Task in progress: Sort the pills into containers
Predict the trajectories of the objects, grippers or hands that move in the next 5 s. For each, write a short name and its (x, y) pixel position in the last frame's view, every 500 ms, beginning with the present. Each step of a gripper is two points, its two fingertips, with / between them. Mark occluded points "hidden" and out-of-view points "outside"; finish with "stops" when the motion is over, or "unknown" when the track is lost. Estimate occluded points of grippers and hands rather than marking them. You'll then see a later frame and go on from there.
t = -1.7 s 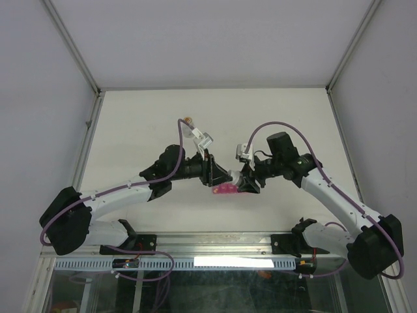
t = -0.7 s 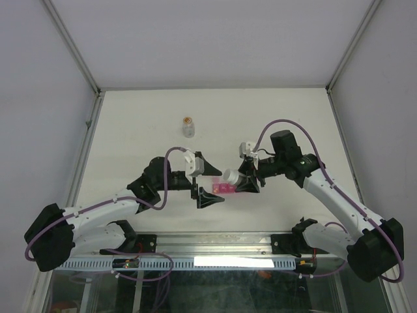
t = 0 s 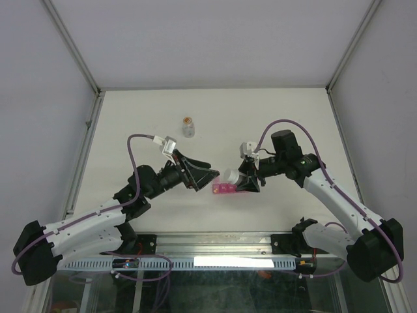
robot's left gripper: (210, 165)/(219, 172) (221, 170)/(232, 176) (226, 170)/(234, 174) (230, 173)/(234, 177) (232, 174)/(233, 184) (219, 162)/(226, 187) (216, 164)/(226, 172) (223, 170)/(233, 176) (227, 172)/(235, 177) (230, 173)/(234, 179) (236, 176)/(235, 185)

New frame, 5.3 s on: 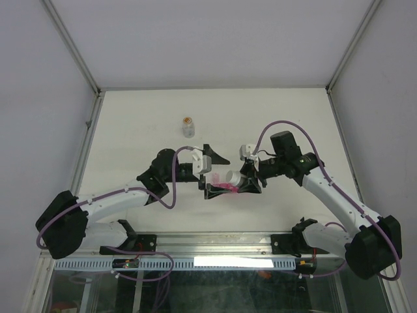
robot's left gripper: (230, 163)/(232, 189) (208, 167)/(216, 177) (223, 169)/(236, 174) (230, 173)/(237, 176) (234, 176)/(238, 183) (226, 160)/(230, 187) (221, 169)/(232, 181) (225, 171)/(236, 178) (231, 174)/(237, 179) (233, 174)/(237, 182) (232, 176)/(236, 183)

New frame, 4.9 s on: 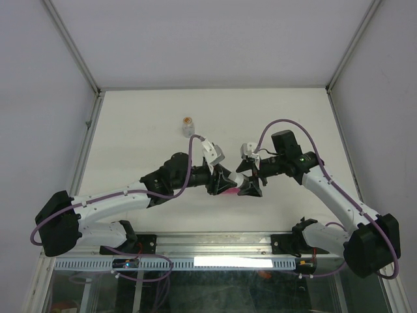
white pill bottle with dark label: (238, 180) (223, 174) (183, 149) (174, 142) stops
robot's left gripper: (233, 175)/(237, 183) (218, 173)/(222, 179) (175, 147)/(183, 149) (168, 139)/(176, 140) (170, 137)/(188, 139) (198, 162)/(202, 163) (202, 174)/(205, 174) (207, 173)/(209, 173) (211, 174)/(214, 174) (215, 175)/(218, 176) (217, 180)/(218, 180)
robot's right gripper: (237, 193)/(236, 172) (238, 192)/(237, 169) (238, 190)/(238, 167) (237, 186)/(239, 163) (241, 199)/(238, 175) (237, 195)/(233, 176) (237, 194)/(234, 176) (236, 197)/(234, 182) stops

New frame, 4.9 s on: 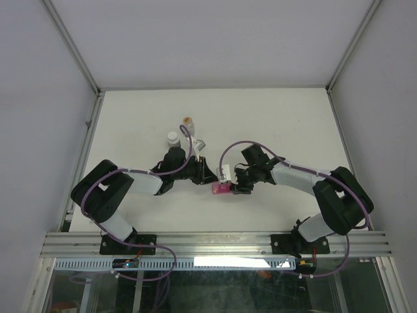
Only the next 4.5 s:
pink pill organizer: (231, 188) (230, 187) (230, 187) (231, 186) (236, 179) (242, 171) (253, 160) stops
robot's left gripper: (217, 178)/(218, 179) (216, 184)/(217, 185) (217, 182)/(217, 183) (217, 187)/(217, 187) (200, 176)/(205, 178) (188, 176)/(202, 181) (186, 132)/(201, 138) (160, 87)/(180, 98) (153, 96)/(171, 110) (151, 96)/(171, 111)
robot's right gripper: (234, 192)/(232, 183) (233, 192)/(232, 183) (233, 192)/(232, 183) (233, 191)/(232, 183) (234, 191)/(233, 182) (246, 173)/(250, 165) (269, 141)/(289, 127) (294, 103)/(326, 83) (295, 96)/(323, 86) (294, 94)/(323, 83)

